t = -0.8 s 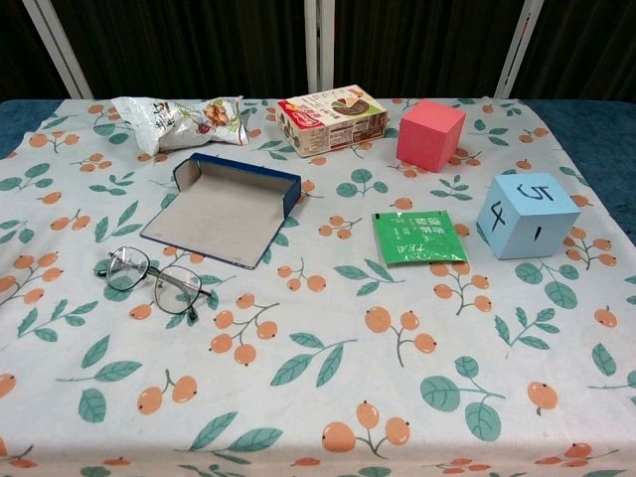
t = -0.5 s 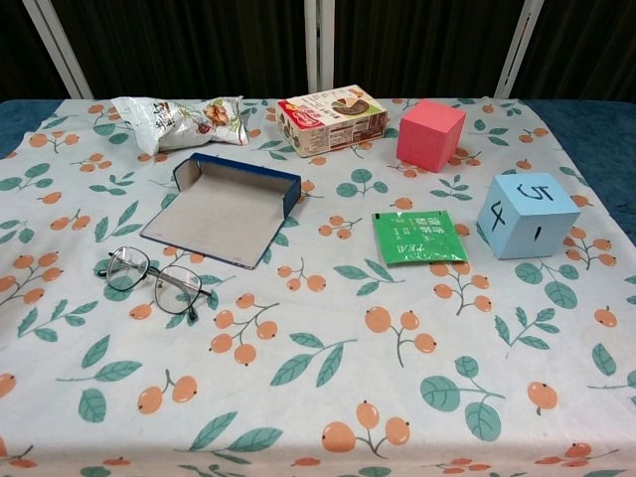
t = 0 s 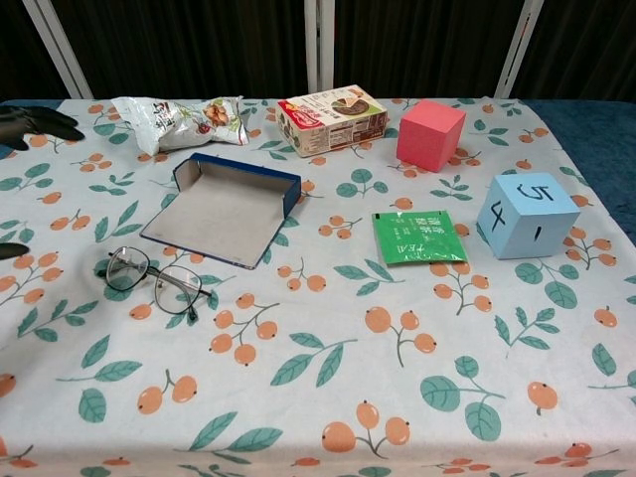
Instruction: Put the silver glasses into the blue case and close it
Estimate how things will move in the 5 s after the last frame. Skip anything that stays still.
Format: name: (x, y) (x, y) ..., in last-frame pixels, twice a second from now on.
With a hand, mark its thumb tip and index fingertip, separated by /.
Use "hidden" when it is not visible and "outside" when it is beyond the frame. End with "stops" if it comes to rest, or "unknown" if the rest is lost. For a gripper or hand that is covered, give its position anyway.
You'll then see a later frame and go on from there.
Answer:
silver wire-frame glasses: (155, 281) (155, 281) (155, 281) (155, 281) (156, 281) (162, 275) (165, 264) (182, 249) (215, 224) (231, 202) (234, 189)
five-fingered robot hand: (28, 249)/(82, 137) (119, 265)/(156, 216) (144, 282)/(168, 247) (151, 280)/(169, 256) (159, 272)/(170, 261) (163, 266)/(166, 263) (164, 256)/(167, 252) (180, 241)/(183, 238) (214, 216)/(218, 212) (231, 196)/(235, 191) (234, 184)/(237, 179)

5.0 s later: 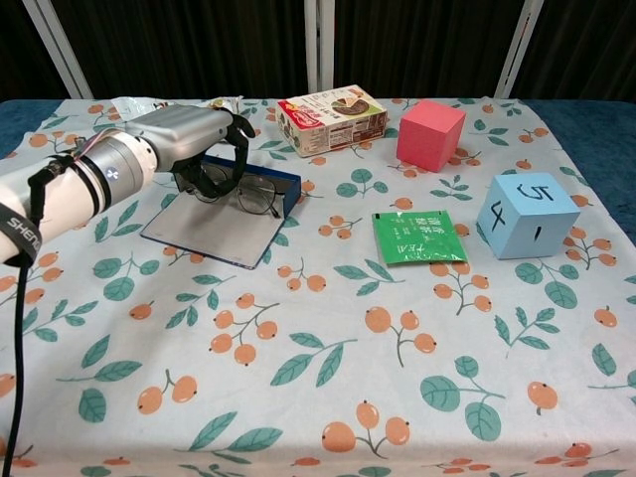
silver wire-frame glasses: (234, 189) (237, 194) (237, 195) (237, 195) (237, 195) (244, 188) (253, 179) (247, 182) (206, 202) (153, 227) hidden
blue glasses case: (225, 208) (225, 208) (225, 208) (225, 208) (225, 208) (233, 201) (246, 184) (242, 183) (201, 200) (158, 218) (181, 208)
five-fingered robot hand: (234, 184)/(237, 179) (236, 180)/(241, 176) (227, 181)/(254, 131) (186, 226)/(222, 177) (185, 249)/(226, 205) (199, 247)/(234, 206) (211, 208)/(236, 182) (210, 200)/(222, 186) (165, 209)/(170, 202) (127, 211)/(134, 201) (172, 195)/(195, 159)

